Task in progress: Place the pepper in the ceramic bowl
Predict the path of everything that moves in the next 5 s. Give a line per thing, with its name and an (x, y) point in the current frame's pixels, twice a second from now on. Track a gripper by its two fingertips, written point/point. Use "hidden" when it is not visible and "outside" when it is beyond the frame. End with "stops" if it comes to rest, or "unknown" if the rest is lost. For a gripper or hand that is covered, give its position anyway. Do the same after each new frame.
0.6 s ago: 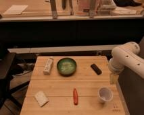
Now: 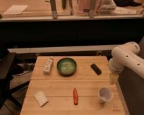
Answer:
robot's right gripper: (110, 83)/(106, 67) (110, 83)/(106, 67) (110, 83)/(106, 67) (109, 84)/(104, 67) (103, 86)/(96, 70) (98, 87)/(90, 72) (96, 89)/(86, 75) (94, 91)/(82, 78) (91, 93)/(79, 81) (90, 96)/(78, 84) (89, 98)/(76, 87)

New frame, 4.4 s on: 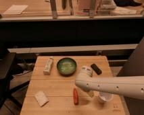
red pepper: (76, 97) (75, 97) (75, 96) (74, 96) (74, 96) (74, 96) (73, 95) (73, 95) (73, 95) stops
robot's right gripper: (90, 95)/(78, 84) (89, 98)/(77, 87) (88, 99)/(76, 89) (87, 100)/(75, 90) (86, 100)/(73, 90) (84, 98)/(74, 90) (79, 92)/(76, 90) (77, 90)/(76, 89) (77, 90)/(76, 89) stops

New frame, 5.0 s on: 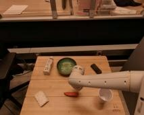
robot's right gripper: (77, 90)/(75, 89) (77, 90)/(74, 89) (77, 90)/(74, 88) (76, 90)/(73, 88) (75, 89)/(72, 88) (75, 89)/(72, 88) (74, 88)/(72, 87) (74, 87)/(72, 86) (74, 86)/(73, 85) (74, 84)/(73, 83) (74, 83)/(73, 82)

